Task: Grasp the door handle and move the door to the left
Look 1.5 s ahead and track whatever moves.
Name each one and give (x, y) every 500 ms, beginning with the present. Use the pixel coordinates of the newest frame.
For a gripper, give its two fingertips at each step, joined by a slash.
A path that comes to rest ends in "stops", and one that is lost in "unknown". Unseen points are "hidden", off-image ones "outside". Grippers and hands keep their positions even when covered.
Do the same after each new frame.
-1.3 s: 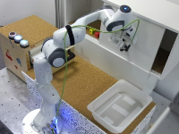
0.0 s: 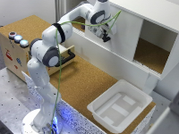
white sliding cabinet door: (111, 28) (104, 24) (98, 21) (95, 19)
gripper: (107, 32)/(105, 31) (100, 29)/(98, 27) (94, 26)/(92, 24) (90, 24)/(88, 23)

